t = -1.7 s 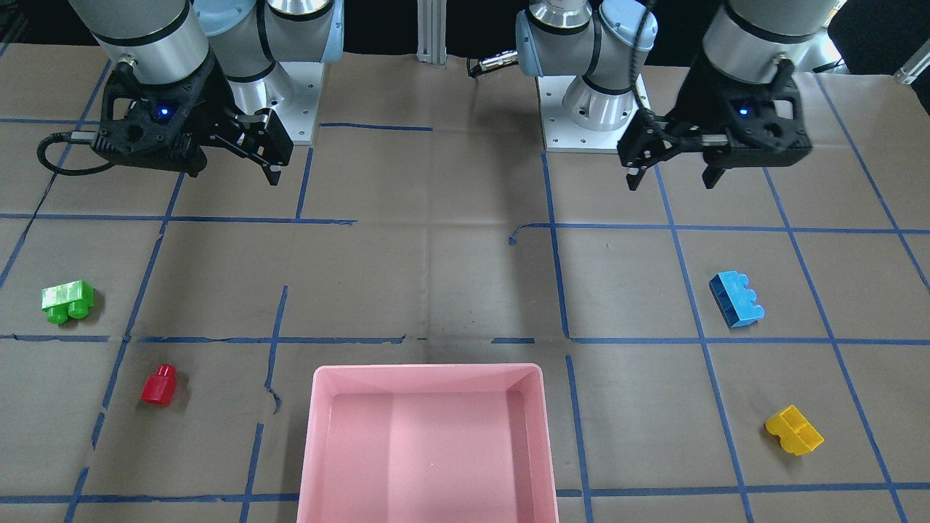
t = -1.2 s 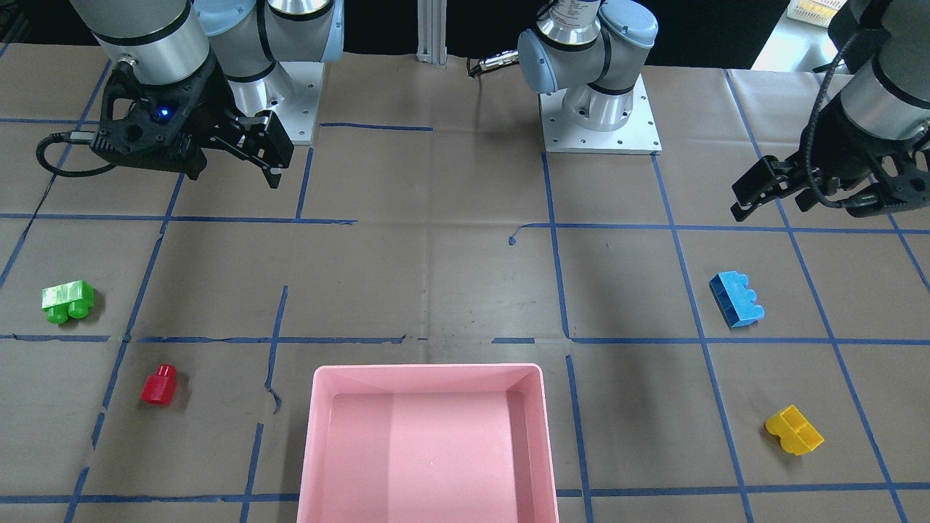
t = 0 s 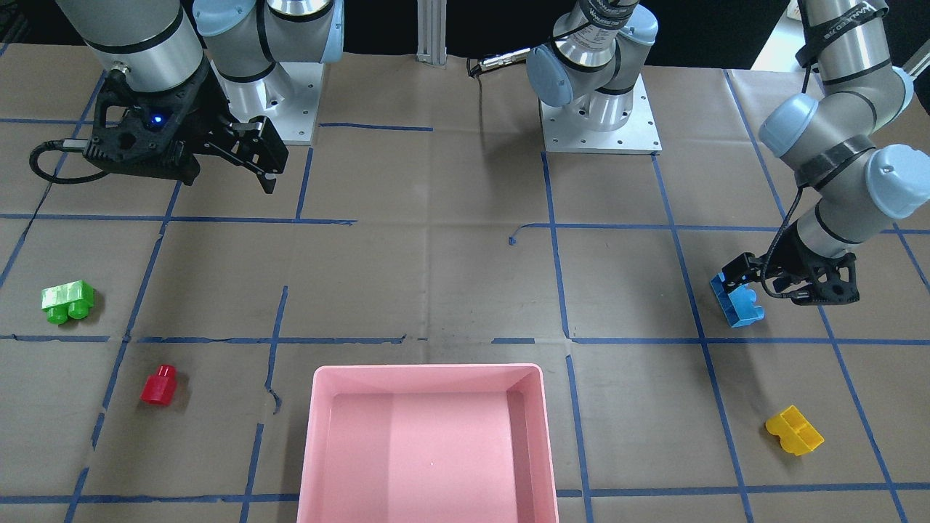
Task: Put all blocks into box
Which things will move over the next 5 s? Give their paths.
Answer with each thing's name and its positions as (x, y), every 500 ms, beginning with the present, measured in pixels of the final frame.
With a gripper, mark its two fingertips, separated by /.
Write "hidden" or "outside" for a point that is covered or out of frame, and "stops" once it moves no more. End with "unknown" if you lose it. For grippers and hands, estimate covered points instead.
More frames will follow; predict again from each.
blue block: (737, 299) (737, 299) (736, 301) (735, 305) (734, 309) (674, 350) (595, 398) (541, 425) (487, 452) stops
green block: (68, 302) (68, 302) (68, 302) (68, 302) (68, 302) (68, 302) (67, 303) (64, 304) (61, 305) (102, 327) (144, 349)
robot's left gripper: (771, 287)/(724, 288) (757, 298)/(712, 298) (757, 294)/(714, 295) (747, 296)/(717, 297) (742, 305)/(713, 304) (700, 347)/(664, 338) (592, 407)/(553, 386) (517, 437)/(480, 413) (545, 442)/(487, 410) (654, 418)/(588, 397) (781, 395)/(719, 391)
robot's right gripper: (269, 188)/(196, 180) (213, 197)/(138, 193) (132, 207)/(55, 210) (19, 235)/outside (30, 281)/outside (82, 307)/(24, 323) (94, 309)/(38, 325) (92, 304)/(42, 318) (85, 305)/(45, 316) (36, 327)/outside (82, 347)/(25, 354)

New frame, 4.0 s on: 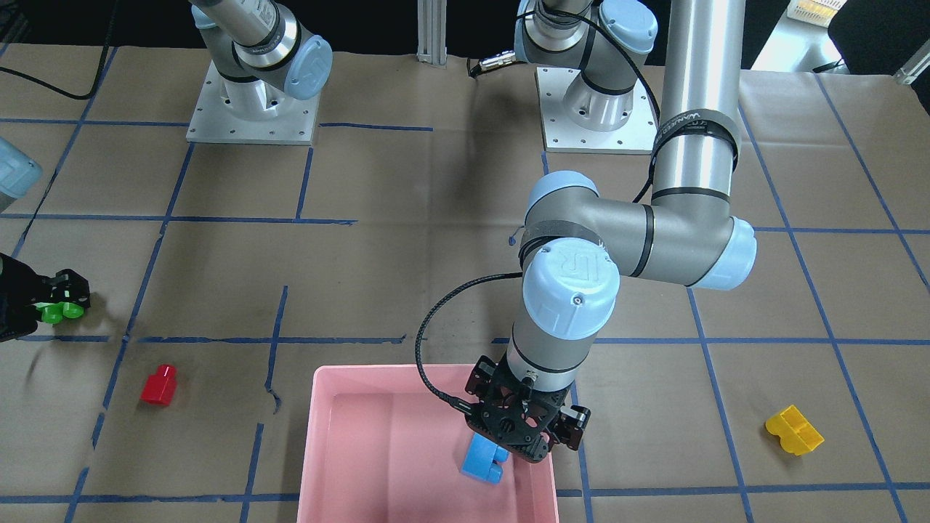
green block: (61, 305) (102, 327) (144, 349) (232, 375) (372, 429) (382, 457) stops
yellow block: (793, 430) (793, 430) (793, 430) (793, 430) (793, 430) (791, 431) (726, 434) (629, 438) (532, 442) (529, 456) (526, 470)
robot's left gripper: (545, 442)/(487, 410) (654, 418)/(588, 397) (781, 395)/(719, 391) (817, 413)/(759, 417) (822, 414)/(769, 422) (810, 419)/(772, 424) (788, 424)/(769, 426) (678, 438)/(655, 434) (549, 430)/(526, 420) (526, 432)/(489, 413) (552, 377)/(489, 351)
robot's right gripper: (85, 305)/(45, 316) (36, 327)/outside (82, 347)/(25, 354) (277, 377)/(224, 378) (402, 435)/(356, 432) (415, 458)/(358, 454) (386, 453)/(316, 451) (252, 424)/(177, 428) (152, 385)/(86, 391) (177, 370)/(120, 371) (192, 374)/(141, 374)

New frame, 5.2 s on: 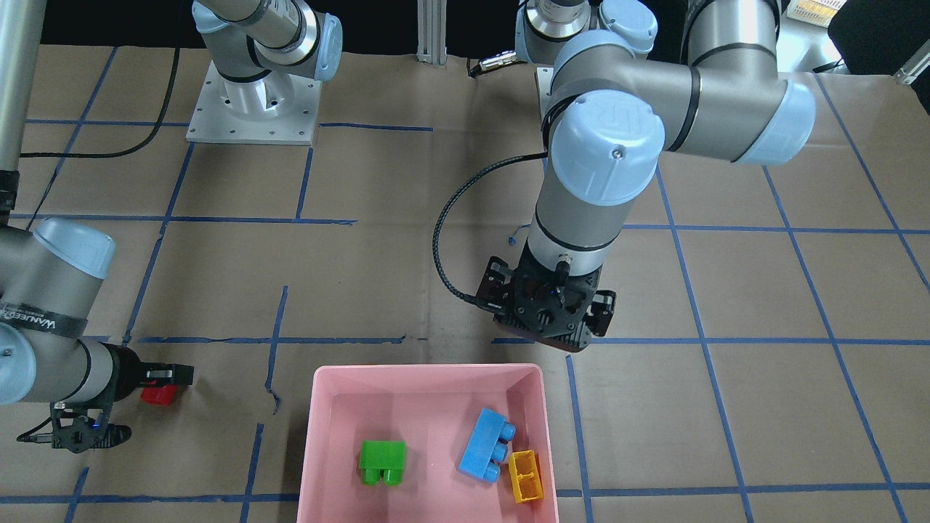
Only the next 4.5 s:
red block: (160, 385) (142, 391) (165, 403) (266, 428) (368, 452) (395, 470) (422, 488) (440, 500) stops
robot's left gripper: (567, 338)/(501, 316) (613, 241)/(542, 231) (642, 216)/(570, 214) (655, 209)/(584, 208) (661, 210)/(589, 209) (665, 209)/(594, 208) (667, 208)/(596, 207) (667, 207)/(596, 207) (668, 203)/(597, 203) (670, 198)/(599, 197)
robot's right gripper: (190, 377)/(142, 377) (170, 379)/(148, 379) (153, 387)/(128, 388) (252, 402)/(224, 401) (380, 431)/(355, 429) (401, 449)/(358, 446) (402, 451)/(337, 446) (361, 432)/(290, 429) (289, 328)/(213, 325) (276, 228)/(202, 224)

